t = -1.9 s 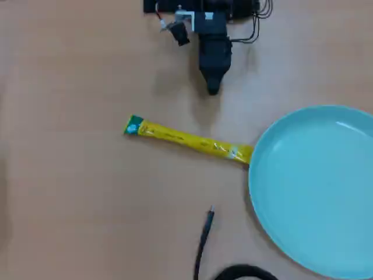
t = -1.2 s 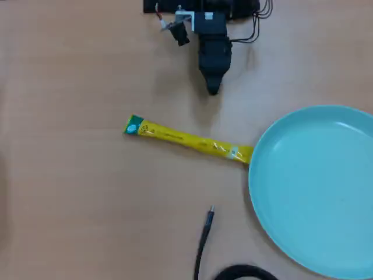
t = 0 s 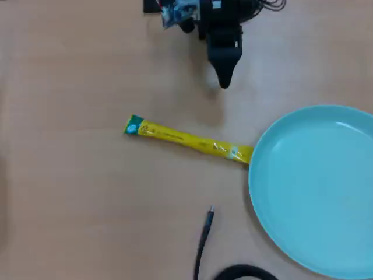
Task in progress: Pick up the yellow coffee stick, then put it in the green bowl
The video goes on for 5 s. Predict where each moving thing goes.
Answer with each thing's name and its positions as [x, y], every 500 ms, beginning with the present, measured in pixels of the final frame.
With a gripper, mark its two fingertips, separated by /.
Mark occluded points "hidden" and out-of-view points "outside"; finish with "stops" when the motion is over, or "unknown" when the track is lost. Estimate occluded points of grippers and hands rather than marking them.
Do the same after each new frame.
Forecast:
gripper: [224, 90]/[222, 68] [230, 72]/[227, 50] [212, 83]/[219, 60] [195, 103]/[210, 78] [182, 129]/[199, 102] [182, 135]/[198, 107] [182, 139]/[198, 111] [181, 145]/[196, 118] [178, 155]/[193, 128] [177, 156]/[192, 129] [186, 144]/[189, 140]

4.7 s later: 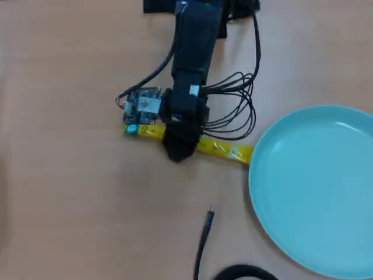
yellow coffee stick: [191, 141] [191, 142] [190, 142] [191, 130] [191, 120] [191, 103] [200, 90] [214, 82] [242, 89] [277, 93] [310, 105]
gripper: [178, 156]/[191, 132] [189, 140]/[189, 140] [188, 138]/[188, 138] [190, 129]/[191, 129] [192, 126]/[192, 126] [191, 117]/[191, 117] [197, 112]/[197, 112] [209, 108]/[209, 108] [239, 111]/[239, 111] [270, 115]/[270, 115] [309, 119]/[309, 119]

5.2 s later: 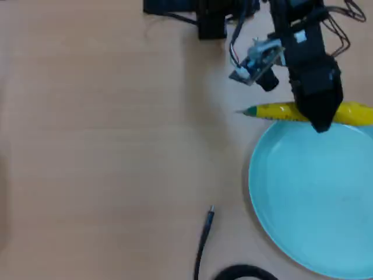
yellow coffee stick: [323, 113] [341, 141] [337, 163] [340, 171] [343, 178] [338, 191] [332, 208] stops
gripper: [323, 134]/[323, 134] [346, 160]/[346, 160] [343, 182]/[343, 182] [352, 195]/[352, 195] [351, 197]/[351, 197] [351, 197]/[351, 197] outside/[354, 191] [367, 209]/[343, 182] [338, 181]/[318, 148] [303, 148]/[288, 117] [258, 131]/[251, 101]

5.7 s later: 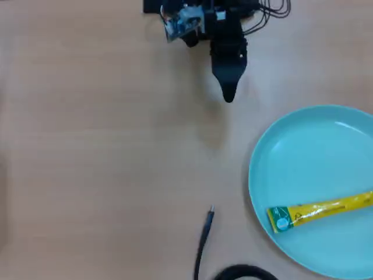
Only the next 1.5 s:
gripper: [228, 106]/[227, 82] [216, 99]/[216, 76] [211, 96]/[212, 80] [211, 96]/[212, 80]

